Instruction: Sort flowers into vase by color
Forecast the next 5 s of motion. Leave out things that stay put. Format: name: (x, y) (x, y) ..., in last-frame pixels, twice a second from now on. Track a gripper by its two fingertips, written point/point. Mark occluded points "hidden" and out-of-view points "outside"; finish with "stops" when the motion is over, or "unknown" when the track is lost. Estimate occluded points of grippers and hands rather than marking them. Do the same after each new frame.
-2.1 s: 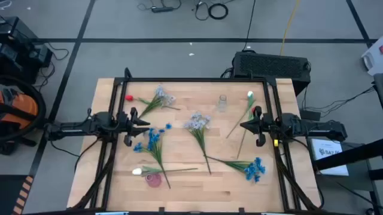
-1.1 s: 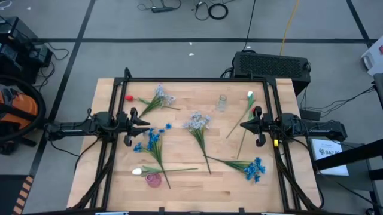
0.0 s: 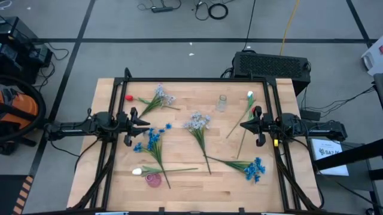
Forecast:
robot's right gripper: (240, 125)/(240, 125) (246, 108)/(246, 108) (239, 98)/(239, 98) (210, 101)/(210, 101) (203, 111)/(203, 111) (201, 114)/(205, 112) (200, 114)/(206, 112) (199, 114)/(206, 111) (199, 114)/(205, 112) (199, 117)/(205, 114) (196, 124)/(206, 119)

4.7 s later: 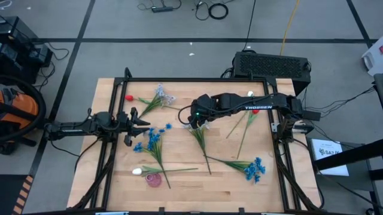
pale blue flower bunch: (199, 131) (199, 131) (199, 131) (198, 132) (198, 132) (197, 124) (188, 136) (180, 154) (159, 162) (146, 162) (139, 166)
robot's right gripper: (198, 118)/(206, 114) (196, 129)/(206, 123) (196, 137)/(205, 130) (194, 137)/(201, 132) (192, 133)/(193, 133) (195, 125)/(195, 124) (196, 135)/(196, 134) (173, 160)/(173, 159) (148, 170)/(148, 170) (135, 167)/(135, 167) (136, 170)/(136, 170)

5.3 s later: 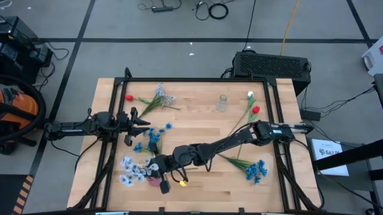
robot's right gripper: (135, 175)/(135, 175) (136, 179)/(136, 177) (140, 181)/(139, 174) (150, 184)/(146, 172) (166, 163)/(166, 151) (188, 150)/(194, 142) (209, 156)/(216, 151) (232, 134)/(240, 134) (244, 119)/(252, 120) (247, 120)/(252, 121) (248, 120)/(249, 120)

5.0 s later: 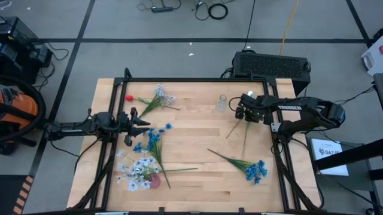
red tulip: (248, 125) (242, 105) (237, 68) (229, 67) (227, 73) (225, 82) (222, 80) (218, 78) stops
robot's right gripper: (248, 120)/(249, 120) (242, 98)/(243, 98) (237, 65)/(237, 65) (226, 66)/(226, 66) (224, 72)/(224, 72) (223, 83)/(223, 83) (222, 85)/(225, 82) (233, 88)/(238, 86) (240, 119)/(240, 119) (241, 137)/(241, 137) (242, 142)/(242, 142)

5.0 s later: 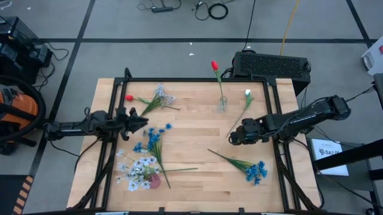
pale blue flower bunch: (157, 102) (157, 102) (157, 102) (157, 102) (157, 102) (153, 99) (148, 96) (135, 81) (127, 81) (126, 87) (124, 104)
robot's left gripper: (148, 119)/(147, 122) (141, 106)/(143, 109) (140, 106)/(143, 108) (141, 106)/(146, 109) (144, 104)/(150, 111) (146, 108)/(150, 112) (145, 104)/(145, 104) (137, 94)/(137, 94) (138, 95)/(138, 96) (137, 90)/(137, 91) (147, 104)/(147, 104)
robot's right gripper: (242, 142)/(242, 142) (241, 138)/(241, 138) (242, 138)/(242, 138) (241, 136)/(241, 136) (241, 136)/(241, 136) (240, 136)/(240, 136) (237, 135)/(237, 135) (232, 135)/(232, 135) stops

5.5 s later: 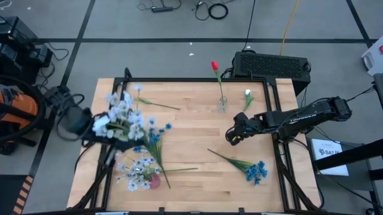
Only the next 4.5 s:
pale blue flower bunch: (138, 173) (138, 173) (138, 173) (138, 173) (138, 173) (142, 172) (144, 171) (144, 170) (147, 171) (145, 168)
pale blue flower bunch: (122, 121) (101, 166) (88, 195) (103, 183) (110, 177) (119, 180) (124, 183) (127, 186) (136, 188) (136, 180)
robot's left gripper: (144, 141)/(144, 142) (117, 191)/(116, 191) (113, 201)/(113, 201) (119, 189)/(119, 189) (125, 181)/(125, 181) (136, 183)/(136, 183) (137, 182)/(137, 182) (139, 183)/(139, 184) (145, 185)/(145, 186) (145, 183)/(145, 186)
robot's right gripper: (233, 134)/(233, 134) (233, 135)/(233, 135) (232, 136)/(232, 136) (228, 137)/(228, 137) (225, 146)/(225, 146) (224, 146)/(224, 146) (223, 146)/(223, 146) stops

